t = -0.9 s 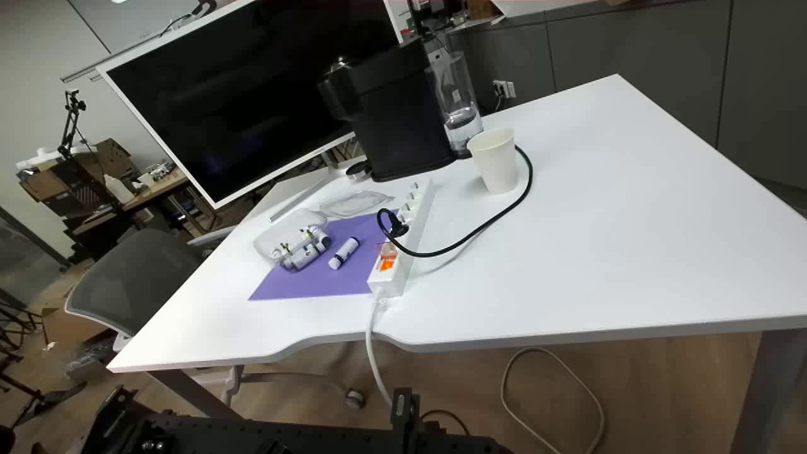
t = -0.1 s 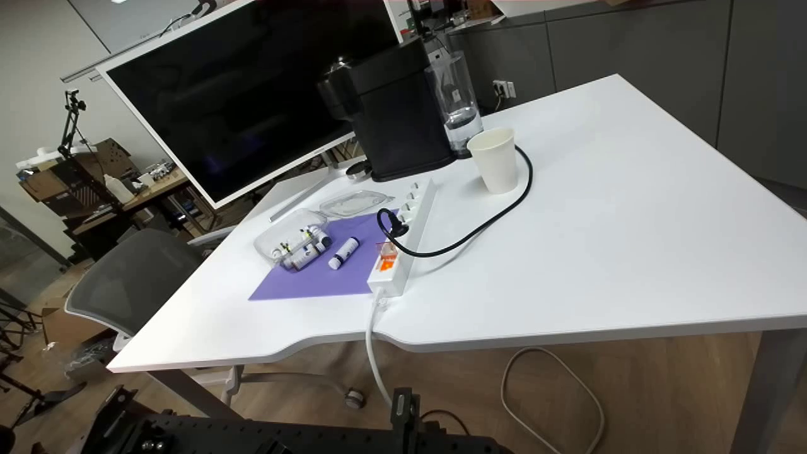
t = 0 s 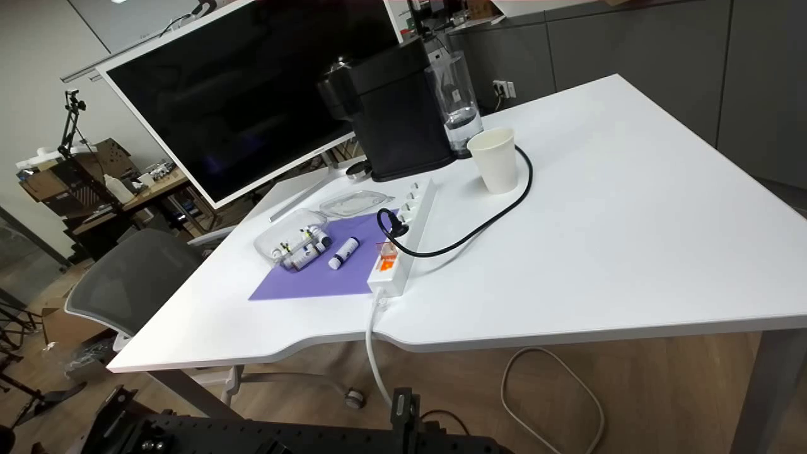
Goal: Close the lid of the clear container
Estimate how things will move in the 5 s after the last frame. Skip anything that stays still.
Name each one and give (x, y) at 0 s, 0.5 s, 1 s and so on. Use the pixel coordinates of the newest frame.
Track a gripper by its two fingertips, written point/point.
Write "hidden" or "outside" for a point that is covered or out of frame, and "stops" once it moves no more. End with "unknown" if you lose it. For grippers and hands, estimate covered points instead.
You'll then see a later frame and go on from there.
black robot gripper: outside (171, 31)/(187, 29) (270, 121)/(304, 139) (313, 157)/(315, 180) (330, 154)/(338, 177) (353, 183)/(356, 210) (358, 198)/(356, 225) (365, 202)/(359, 230) (367, 201)/(358, 229) (365, 195)/(357, 221) (362, 188)/(356, 212)

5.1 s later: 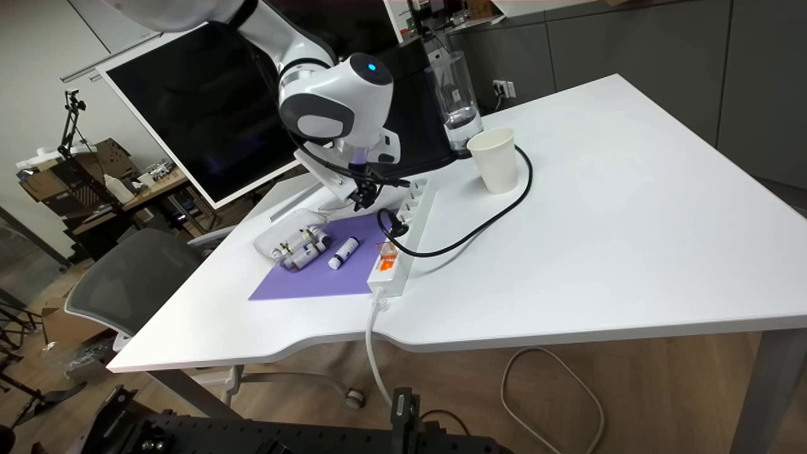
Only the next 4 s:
clear plastic container lid: (347, 195) (336, 190) (324, 185) (315, 182) (310, 184) (302, 189) (289, 223) (285, 233) (285, 233)
black robot gripper: (362, 187)/(356, 211) (344, 172)/(354, 195) (326, 158)/(352, 180) (301, 158)/(339, 173) (277, 165)/(315, 184) (258, 175)/(302, 192) (232, 193)/(281, 200) (223, 197)/(273, 196) (222, 197)/(272, 190)

